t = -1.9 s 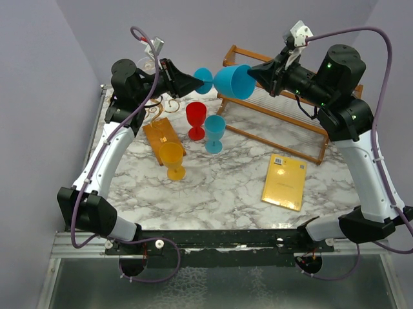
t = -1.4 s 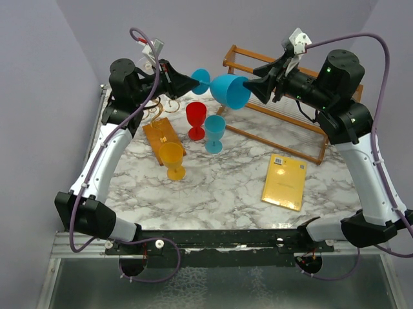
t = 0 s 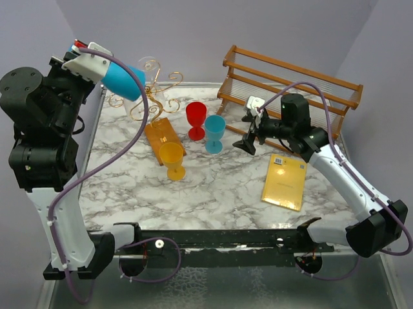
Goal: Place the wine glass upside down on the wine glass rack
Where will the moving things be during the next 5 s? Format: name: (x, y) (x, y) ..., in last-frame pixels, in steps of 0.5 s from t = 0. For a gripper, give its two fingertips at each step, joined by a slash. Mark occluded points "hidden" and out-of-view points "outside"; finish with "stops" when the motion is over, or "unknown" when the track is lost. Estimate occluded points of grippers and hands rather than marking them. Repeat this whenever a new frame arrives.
blue wine glass: (113, 75) (110, 94) (111, 112) (114, 129) (126, 123) (129, 118) (127, 115) (123, 115) (122, 118) (120, 123) (122, 123)
robot's left gripper: (74, 60)/(75, 60) (69, 97)/(70, 97) (86, 99)/(87, 99) (105, 100)/(105, 101) (122, 96)/(122, 96) (128, 92)/(128, 93) (120, 89)/(121, 90) (117, 89)/(117, 89) (114, 91)/(114, 91) (114, 98)/(115, 99) (118, 99)/(118, 100)

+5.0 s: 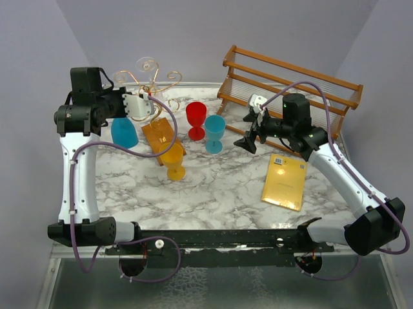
blue wine glass: (122, 124) (124, 121) (126, 119) stops
light turquoise wine glass: (214, 133) (214, 133) (214, 133) (214, 133) (214, 133) (214, 133) (214, 133) (217, 135) (236, 134) (241, 112) (241, 84)
robot's left gripper: (117, 99)/(118, 100) (122, 101)/(122, 103) (124, 103)/(125, 109) (128, 103)/(129, 116) (125, 84)/(134, 105) (119, 62)/(142, 80) (119, 61)/(143, 78) (119, 60)/(143, 77) (123, 61)/(150, 75) (141, 56)/(163, 63) (190, 71)/(201, 75)
robot's right gripper: (234, 142)/(243, 119) (234, 142)/(243, 120) (235, 142)/(244, 119) (236, 141)/(244, 119) (225, 129)/(235, 110) (219, 117)/(229, 105) (218, 120)/(224, 113) (219, 122)/(220, 121) (239, 123)/(239, 122) (267, 90)/(268, 90) (262, 63)/(263, 62)

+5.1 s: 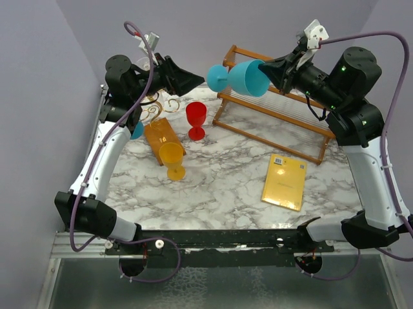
light turquoise wine glass: (241, 78) (239, 82) (236, 87) (220, 76) (185, 43) (173, 34) (180, 51) (182, 65) (179, 73) (175, 81) (172, 89)
robot's left gripper: (193, 73)/(203, 77) (205, 82)/(208, 83) (209, 87)/(209, 87) (197, 75)/(197, 75) (152, 37)/(152, 37) (137, 29)/(138, 29) (155, 35)/(156, 36) (166, 48)/(166, 49) (169, 58)/(169, 59) (165, 61)/(166, 62) (167, 70)/(167, 71)
robot's right gripper: (259, 64)/(260, 63) (256, 67)/(257, 66) (252, 70)/(253, 69) (246, 84)/(263, 65) (249, 102)/(269, 77) (241, 150)/(250, 125) (239, 151)/(247, 127) stops

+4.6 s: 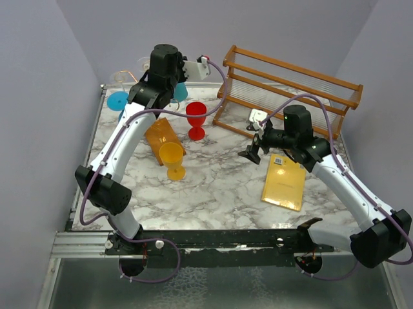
light turquoise wine glass: (174, 83) (172, 90) (174, 95) (178, 95) (182, 93) (181, 93) (179, 93) (176, 94) stops
robot's left gripper: (165, 61)/(165, 62) (167, 72)/(167, 72) (168, 74)/(168, 74) (173, 74)/(173, 74) (176, 71)/(177, 71) (176, 70)/(176, 70) (172, 71)/(172, 71) (170, 73)/(170, 75) (169, 75)/(170, 79) (167, 77)/(169, 82) (166, 77)/(168, 84)

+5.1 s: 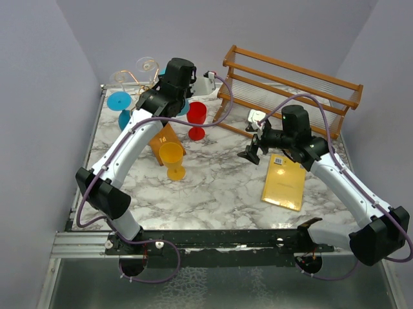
red wine glass: (196, 120) (196, 120) (196, 120) (196, 120) (198, 120) (205, 124) (221, 114) (240, 93) (248, 77) (235, 87) (233, 88)
robot's left gripper: (166, 76)/(168, 85) (162, 68)/(172, 83) (139, 68)/(166, 83) (135, 72)/(164, 87) (137, 72)/(165, 87) (140, 75)/(167, 90) (142, 71)/(169, 87) (156, 61)/(181, 75) (190, 68)/(204, 75) (206, 78)/(210, 81) (209, 81)/(209, 81)
robot's right gripper: (237, 154)/(245, 130) (236, 154)/(244, 130) (216, 125)/(227, 107) (199, 110)/(211, 98) (202, 111)/(210, 103) (211, 118)/(212, 117) (229, 119)/(229, 119) (254, 93)/(255, 92) (265, 66)/(266, 65) (250, 75)/(251, 74) (249, 76)/(250, 75)

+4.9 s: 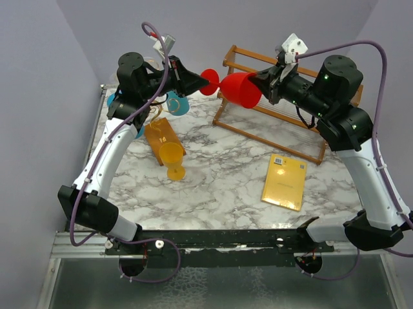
red wine glass: (234, 88) (228, 87) (208, 70) (204, 81) (197, 102) (186, 109) (179, 111) (175, 115) (172, 120) (174, 124) (177, 124)
robot's left gripper: (209, 81)/(209, 81) (203, 78)/(204, 78) (176, 52)/(177, 52) (181, 59)/(182, 60) (186, 85)/(187, 86) (177, 88)/(177, 89) (171, 90)/(171, 91) (167, 92)/(167, 93) (167, 96)/(167, 97) (169, 100)/(170, 101) (172, 101)/(172, 102)
robot's right gripper: (249, 76)/(250, 75) (243, 86)/(250, 78) (246, 98)/(266, 74) (246, 124)/(264, 103) (256, 129)/(275, 113) (254, 130)/(272, 115) stops

